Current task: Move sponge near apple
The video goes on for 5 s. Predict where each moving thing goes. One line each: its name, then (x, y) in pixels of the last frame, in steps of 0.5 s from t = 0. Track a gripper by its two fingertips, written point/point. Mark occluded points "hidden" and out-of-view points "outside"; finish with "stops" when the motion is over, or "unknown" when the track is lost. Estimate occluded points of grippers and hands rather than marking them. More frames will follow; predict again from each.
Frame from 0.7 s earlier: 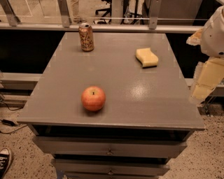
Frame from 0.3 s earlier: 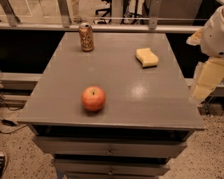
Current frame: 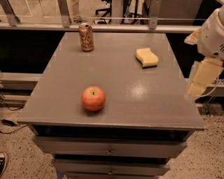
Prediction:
yellow sponge: (147, 58) (147, 58) (147, 58) (147, 58) (147, 58) (147, 56) (145, 54) (143, 54) (138, 57) (132, 70) (126, 82)
robot gripper: (188, 99)/(185, 41) (169, 83)/(175, 37) (156, 73)/(168, 37) (148, 68)/(161, 39) (143, 65)/(155, 45) (141, 64)/(149, 52) (143, 62)/(147, 54) (144, 60)/(146, 53) (143, 63)/(143, 53) (139, 76)/(137, 65) (135, 87)/(131, 75)

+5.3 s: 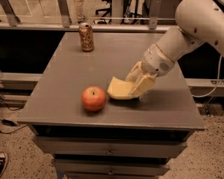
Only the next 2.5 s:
yellow sponge: (123, 89) (120, 91) (120, 93) stops
robot gripper: (132, 95)/(126, 83) (129, 97)/(123, 84) (130, 101)/(122, 82) (137, 103)/(127, 75) (150, 96)/(141, 61) (159, 91)/(151, 52)

